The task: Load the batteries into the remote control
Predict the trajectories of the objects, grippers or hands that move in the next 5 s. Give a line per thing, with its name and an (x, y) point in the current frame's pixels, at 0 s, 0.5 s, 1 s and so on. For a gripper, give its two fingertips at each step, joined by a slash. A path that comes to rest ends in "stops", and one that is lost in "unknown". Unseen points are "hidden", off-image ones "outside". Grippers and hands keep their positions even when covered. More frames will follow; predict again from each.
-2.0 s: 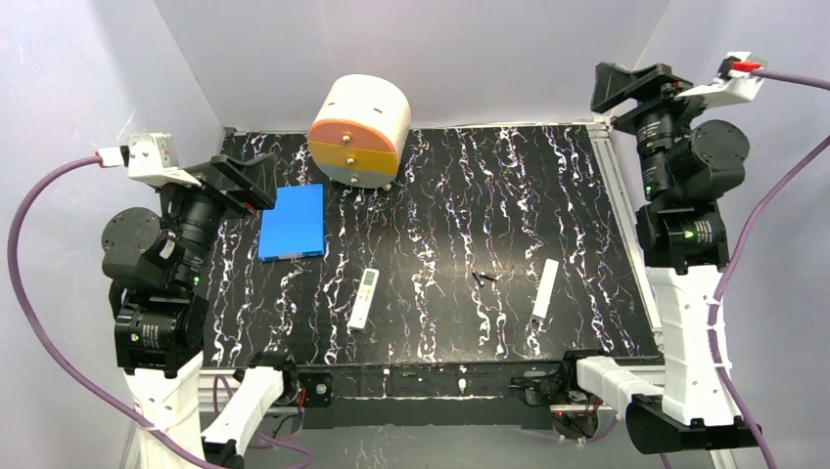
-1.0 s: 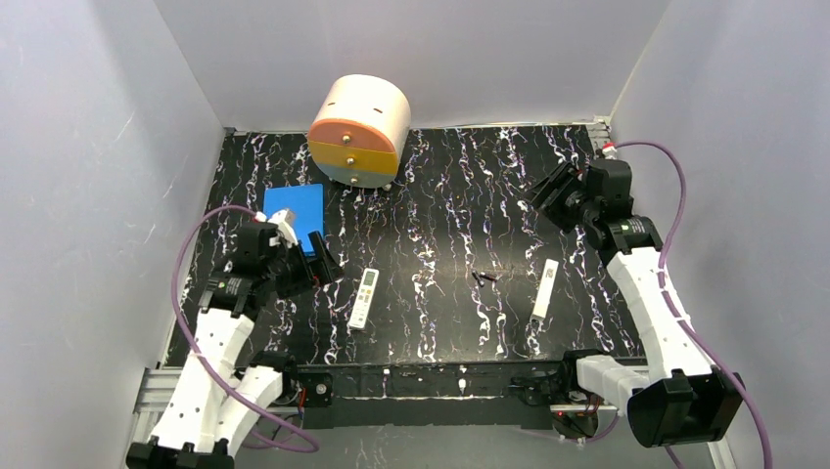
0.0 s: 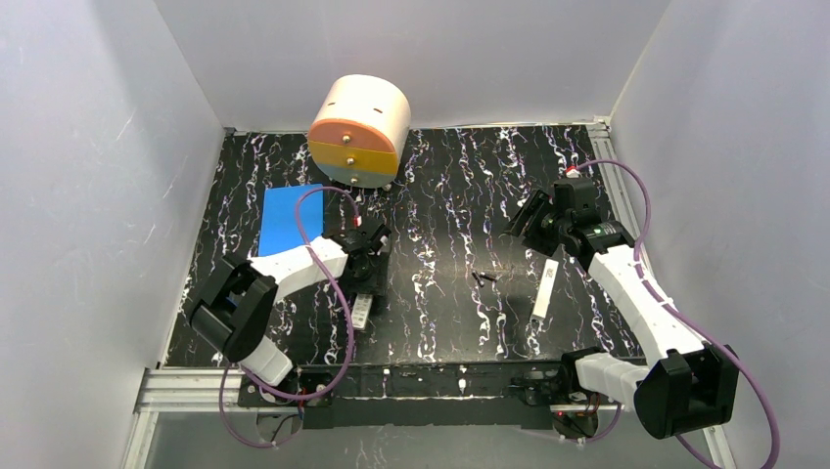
white remote control: (364, 298) (371, 292) (391, 261) (423, 197) (430, 188) (416, 180) (404, 192) (372, 216) (368, 227) (369, 234) (392, 218)
white battery cover: hidden hidden hidden (423, 222) (427, 218) (413, 213) (412, 221) (386, 237) (385, 241) hidden (413, 231)
robot's left gripper: (355, 293)/(377, 295) (363, 290)/(376, 293) (387, 255)/(400, 258) (427, 189)/(434, 186) (434, 181)/(438, 176) (418, 186)/(431, 176) (379, 194)/(407, 184) (365, 224)/(388, 211) (374, 240)/(389, 229) (382, 241)/(386, 237) (389, 216)/(393, 212)
robot's right gripper: (504, 229)/(522, 240) (502, 227)/(520, 239) (485, 226)/(505, 241) (429, 209)/(437, 215) (416, 198)/(415, 200) (407, 192)/(410, 192) (399, 207)/(409, 199) (387, 244)/(397, 233) (383, 253)/(391, 241) (381, 257)/(390, 241) (435, 203)/(457, 198)

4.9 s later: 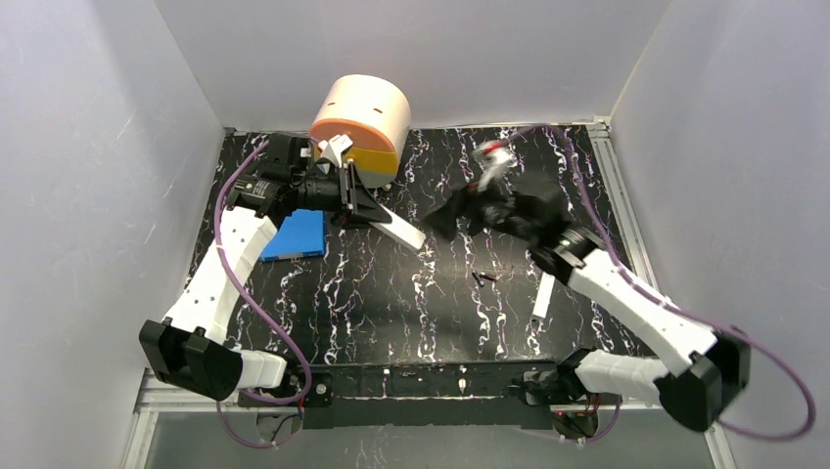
white remote control: (390, 224) (403, 178) (405, 175) (405, 176) (402, 174) (393, 181) (391, 197) (384, 215) (368, 227) (361, 239) (363, 241)
white battery cover: (411, 237) (427, 190) (428, 187) (429, 189) (429, 185) (437, 194) (439, 216) (435, 234) (433, 236) hidden hidden
robot's left gripper: (388, 222)/(391, 218) (400, 176)/(402, 172) (402, 173)/(403, 168) (403, 174)/(404, 169) (396, 173)/(397, 168) (393, 181)/(394, 176) (391, 193)/(393, 188) (382, 215)/(386, 212) (367, 226)/(373, 223) (360, 240)/(366, 238) (361, 240)/(367, 237)
robot's right gripper: (419, 219)/(442, 208) (434, 175)/(438, 188) (411, 168)/(412, 177) (412, 172)/(412, 175) (417, 175)/(417, 183) (412, 171)/(414, 181) (414, 193)/(418, 206) (413, 226)/(416, 231) (413, 230)/(413, 230) (426, 269)/(426, 269) (441, 281)/(451, 277)

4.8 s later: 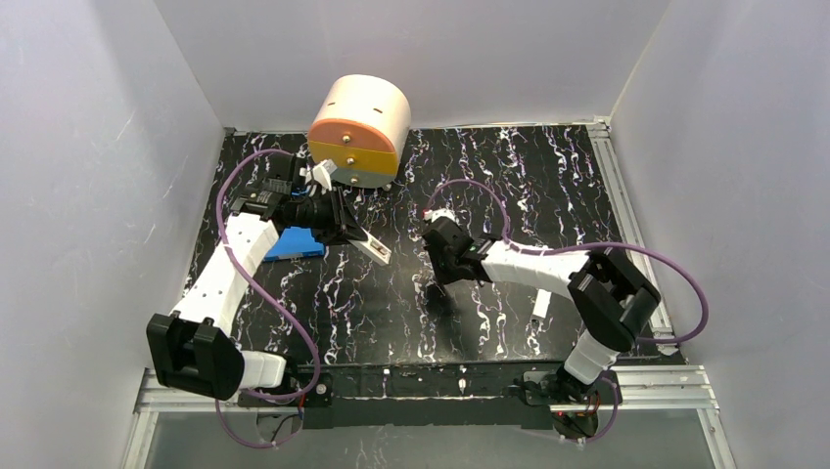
white remote control: (363, 241) (364, 242) (366, 245) (377, 247) (383, 245) (380, 232) (377, 204) (374, 176) (370, 178) (372, 186) (375, 202)
robot's left gripper: (361, 240)/(366, 237) (361, 240)/(367, 237) (362, 244)/(367, 242) (372, 246)/(376, 244) (380, 244)/(382, 244) (383, 232)/(384, 233) (380, 205)/(389, 197) (375, 180)/(376, 166) (376, 174)/(377, 168) (379, 175)/(380, 173) (383, 191)/(384, 193)
robot's right gripper: (438, 277)/(443, 275) (443, 278)/(458, 274) (476, 273)/(490, 270) (468, 277)/(479, 274) (409, 251)/(421, 239) (395, 258)/(397, 255) (390, 233)/(391, 232) (380, 215)/(381, 215) (377, 216)/(377, 216) (396, 208)/(403, 210) (464, 209)/(484, 215)

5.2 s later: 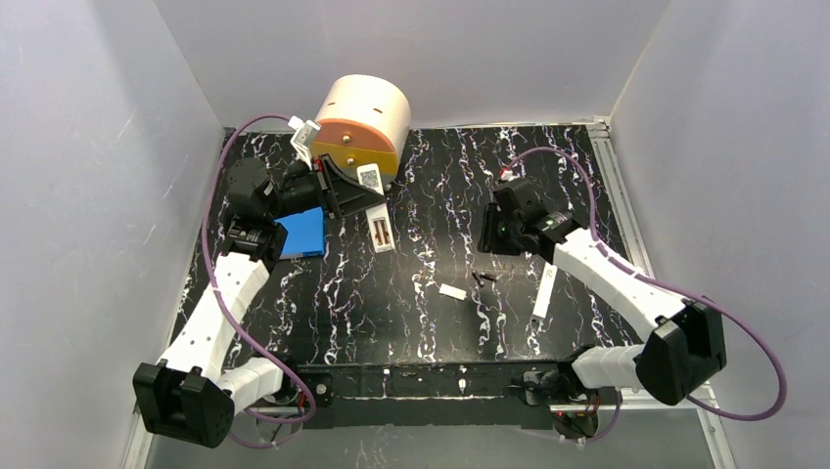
white remote control: (376, 207) (376, 208) (377, 209) (377, 208) (377, 205) (377, 208) (378, 210) (381, 202) (381, 192) stops
small black battery: (488, 276) (488, 276) hidden hidden hidden hidden hidden hidden hidden (391, 210) (392, 210)
robot's left gripper: (384, 194)/(385, 196) (384, 195)/(385, 197) (384, 198)/(385, 199) (385, 197)/(386, 198) (386, 193)/(387, 194) (385, 193)/(387, 194) (383, 198)/(385, 197) (385, 188)/(387, 186) (386, 178)/(387, 176) stops
robot's right gripper: (479, 247)/(492, 249) (478, 277)/(490, 275) (485, 276)/(500, 268) (487, 281)/(499, 272) (485, 276)/(492, 271) (485, 268)/(486, 268) (467, 217)/(468, 216) (421, 167)/(423, 166) (374, 192)/(376, 191) (383, 197)/(385, 195) (386, 201)/(390, 199)

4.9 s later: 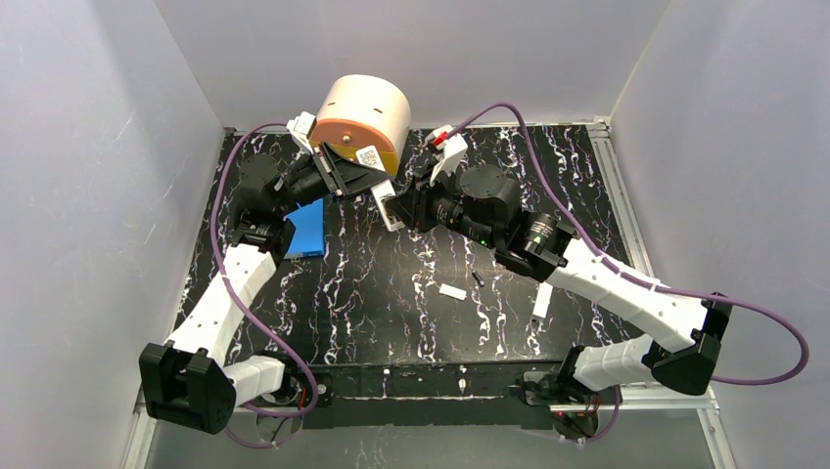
white remote control: (381, 189) (381, 188) (381, 187) (381, 187) (381, 185) (381, 184) (384, 179) (379, 159) stops
small black battery: (392, 210) (392, 209) hidden (393, 210) (392, 209) hidden (394, 201) (393, 180) hidden hidden hidden
robot's left gripper: (387, 175)/(387, 173) (387, 174)/(387, 172) (387, 173)/(387, 171) (387, 173)/(387, 171) (387, 172)/(388, 170) (387, 170)/(388, 168) (388, 166)/(389, 164) (381, 144)/(382, 141) stops
robot's right gripper: (386, 201)/(390, 199) (383, 203)/(389, 199) (375, 200)/(390, 193) (380, 189)/(386, 187) (379, 196)/(390, 193) (379, 203)/(389, 200) (388, 186)/(410, 180) (395, 180)/(415, 196) (378, 173)/(392, 192) (371, 169)/(380, 187) (376, 174)/(380, 185)

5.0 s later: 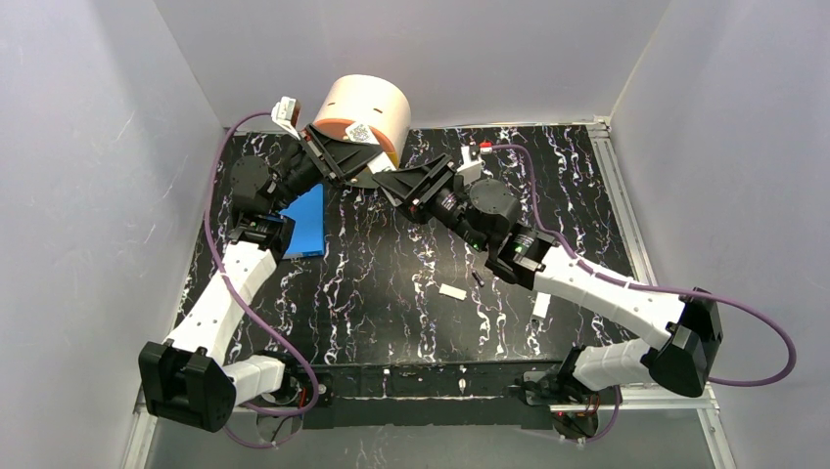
white remote control: (377, 161) (377, 158) (379, 158) (380, 162) (371, 189) (371, 209) (377, 214) (374, 224) (373, 242) (382, 250) (391, 257)
small black battery: hidden hidden (393, 179) (394, 183) (384, 208) (380, 230) (385, 236) (382, 246) (381, 263) (389, 270) (398, 276)
robot's left gripper: (381, 147)/(381, 145) (381, 145)/(380, 142) (381, 145)/(380, 142) (382, 146)/(382, 143) (367, 183)/(370, 180) (371, 199)/(375, 197) (382, 203)/(384, 202) (378, 209)/(380, 207) (378, 231)/(380, 228) (378, 237)/(381, 235) (388, 244)/(390, 242)
robot's right gripper: (376, 174)/(380, 185) (377, 173)/(386, 194) (387, 185)/(392, 199) (390, 179)/(396, 196) (453, 188)/(480, 196) (469, 275)/(491, 269) (475, 288)/(491, 282) (470, 280)/(481, 276) (470, 274)/(482, 270) (474, 279)/(482, 276) (478, 283)/(480, 282)

